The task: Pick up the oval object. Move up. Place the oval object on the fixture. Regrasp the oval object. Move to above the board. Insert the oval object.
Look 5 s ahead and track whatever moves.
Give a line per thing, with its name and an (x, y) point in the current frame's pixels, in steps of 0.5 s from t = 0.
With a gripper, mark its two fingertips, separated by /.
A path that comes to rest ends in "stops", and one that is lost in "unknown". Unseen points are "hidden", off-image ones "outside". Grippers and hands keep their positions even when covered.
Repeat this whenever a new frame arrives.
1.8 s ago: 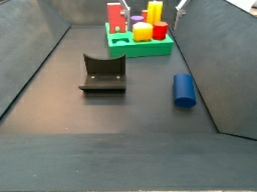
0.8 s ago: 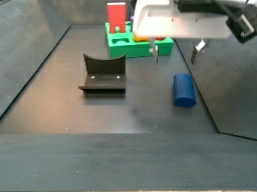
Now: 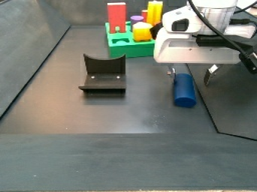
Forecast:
blue oval peg: (184, 90) (184, 90) (176, 91) (173, 90) (174, 89) (175, 82) (178, 71) (182, 54) (187, 36) (182, 23) (164, 22)
gripper: (173, 83)/(203, 83) (164, 85)/(193, 86) (156, 89)/(184, 90) (163, 89)/(176, 89) (164, 87)/(176, 87) (164, 82)/(177, 82) (166, 70)/(180, 70) (169, 55)/(183, 56) (173, 37)/(189, 37) (167, 25)/(184, 26) (151, 24)/(168, 25)

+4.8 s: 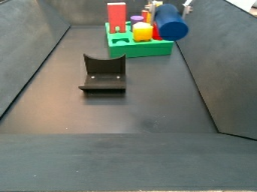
blue oval peg: (171, 22) (154, 21) (138, 20) (125, 19) (114, 19) (106, 23) (106, 46) (105, 66) (104, 68) stops
gripper: (156, 24)/(173, 25) (142, 23)/(158, 24) (128, 22)/(144, 23) (116, 19)/(132, 21) (105, 18)/(121, 18) (96, 17)/(111, 18) (98, 42)/(111, 41) (98, 64)/(110, 63) (97, 64)/(110, 64) (87, 54)/(116, 54) (83, 33)/(115, 33)

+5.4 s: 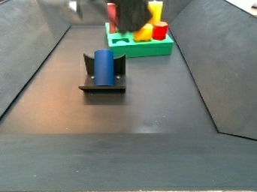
gripper: (82, 15)/(115, 14) (84, 6)/(117, 4) (84, 8)/(117, 5) (84, 9)/(118, 5) (84, 7)/(119, 5) (83, 5)/(120, 3) (86, 17)/(121, 14) (90, 43)/(122, 39) (92, 62)/(121, 60) (91, 65)/(120, 63) (100, 61)/(113, 60)

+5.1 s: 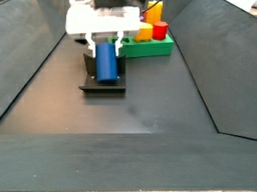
blue oval peg: (106, 63) (114, 39) (122, 15) (127, 1) hidden hidden hidden hidden hidden (133, 5) (133, 9)
gripper: (101, 57)/(114, 56) (108, 32)/(122, 32) (115, 3)/(131, 3) outside outside outside outside outside outside outside (128, 3)/(137, 3)

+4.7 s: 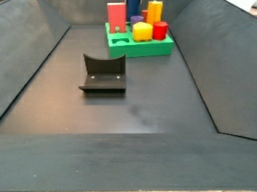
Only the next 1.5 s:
blue oval peg: (133, 8) (133, 10) (132, 11) (135, 15)
gripper: (128, 2)/(137, 3) (128, 4)/(137, 4) (126, 7)/(135, 7) (129, 11)/(138, 11)

